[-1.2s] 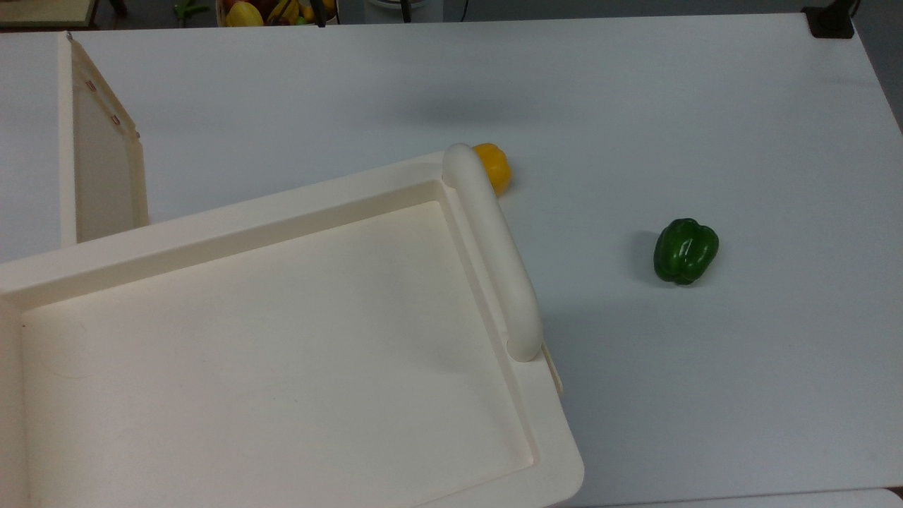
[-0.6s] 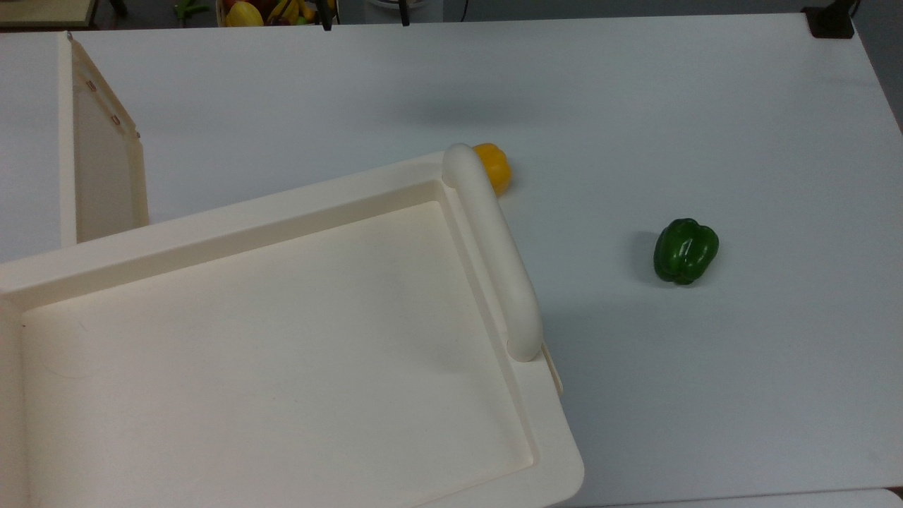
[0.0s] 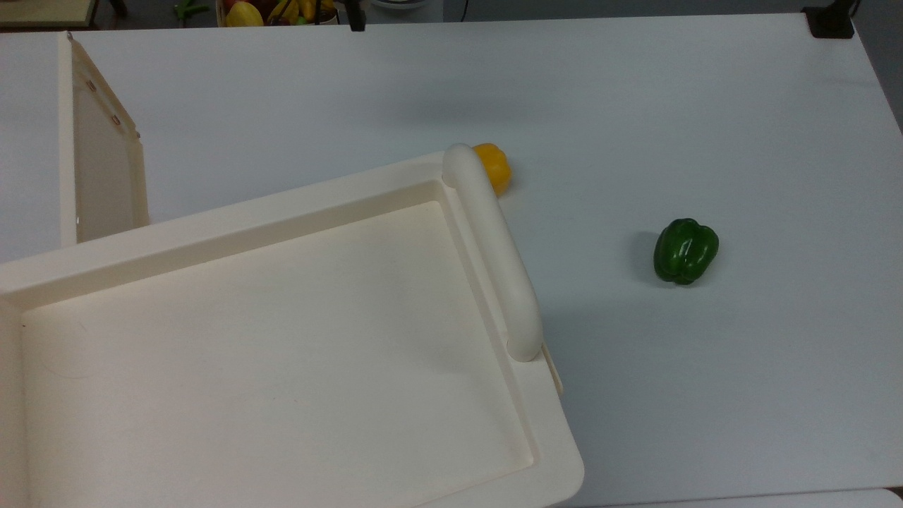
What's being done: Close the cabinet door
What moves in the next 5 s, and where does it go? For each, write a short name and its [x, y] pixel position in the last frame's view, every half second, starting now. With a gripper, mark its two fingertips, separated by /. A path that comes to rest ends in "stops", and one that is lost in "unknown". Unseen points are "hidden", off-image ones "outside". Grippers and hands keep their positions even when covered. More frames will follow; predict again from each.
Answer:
cream cabinet door: [109, 193] [109, 193] [109, 193] [109, 193] [114, 193] [151, 197] [203, 204] [225, 219] [244, 239] [253, 253] hidden
black robot gripper: [354, 30]/[361, 30] outside outside outside [45, 102]/[58, 100] [99, 120]/[112, 118] [186, 149]/[199, 146] [255, 160]/[268, 156] [299, 183]/[312, 178] [326, 203]/[339, 199] [327, 224]/[340, 221]

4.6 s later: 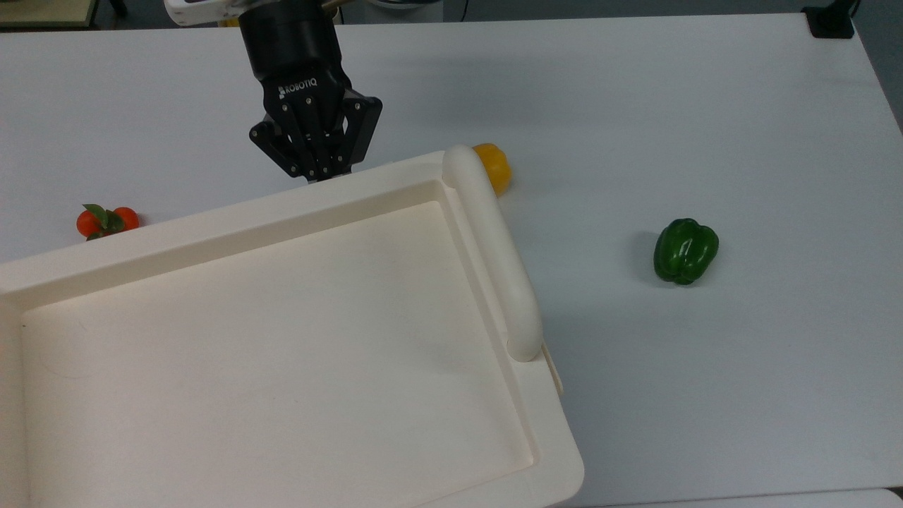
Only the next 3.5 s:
black robot gripper: [333, 210]/[346, 206] [325, 229]/[337, 227] [325, 234]/[337, 231] [329, 234]/[342, 231] [332, 196]/[345, 192] [277, 105]/[333, 99] outside outside

